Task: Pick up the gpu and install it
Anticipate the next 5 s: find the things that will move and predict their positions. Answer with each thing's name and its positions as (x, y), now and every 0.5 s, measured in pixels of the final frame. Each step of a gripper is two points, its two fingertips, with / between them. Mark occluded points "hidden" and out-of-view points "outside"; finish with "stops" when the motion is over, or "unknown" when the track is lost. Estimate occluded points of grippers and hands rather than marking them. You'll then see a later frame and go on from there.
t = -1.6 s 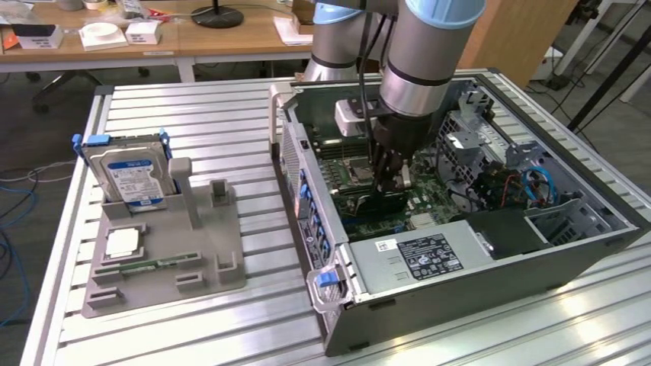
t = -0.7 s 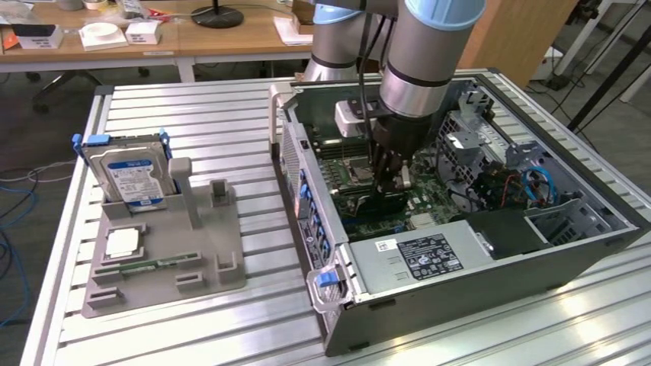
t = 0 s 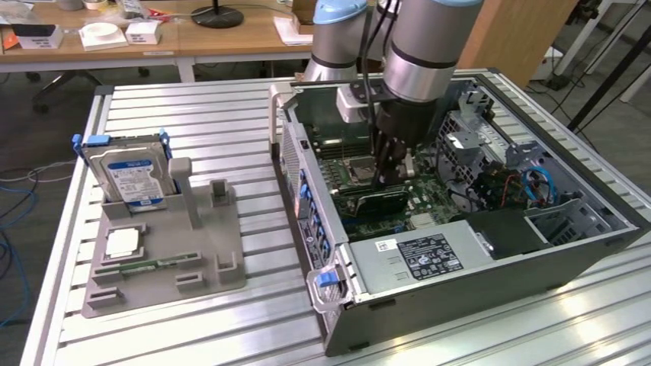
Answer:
gripper: (378, 187)/(379, 187) (377, 184)/(377, 184) (373, 179)/(373, 180) (362, 180)/(362, 181) (351, 181)/(352, 182) (350, 181)/(350, 181) (348, 183)/(348, 184) (341, 187)/(341, 187) (333, 190)/(333, 190) (331, 190)/(331, 191) (327, 192)/(327, 192)

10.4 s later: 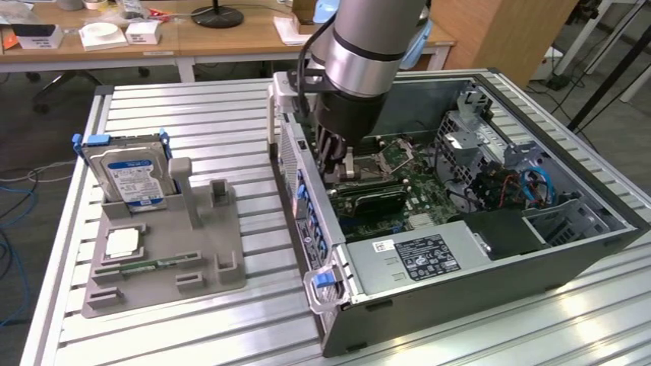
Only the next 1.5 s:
gripper: (322, 188)/(323, 188) (323, 189)/(323, 190) (327, 188)/(327, 189) (339, 187)/(339, 187)

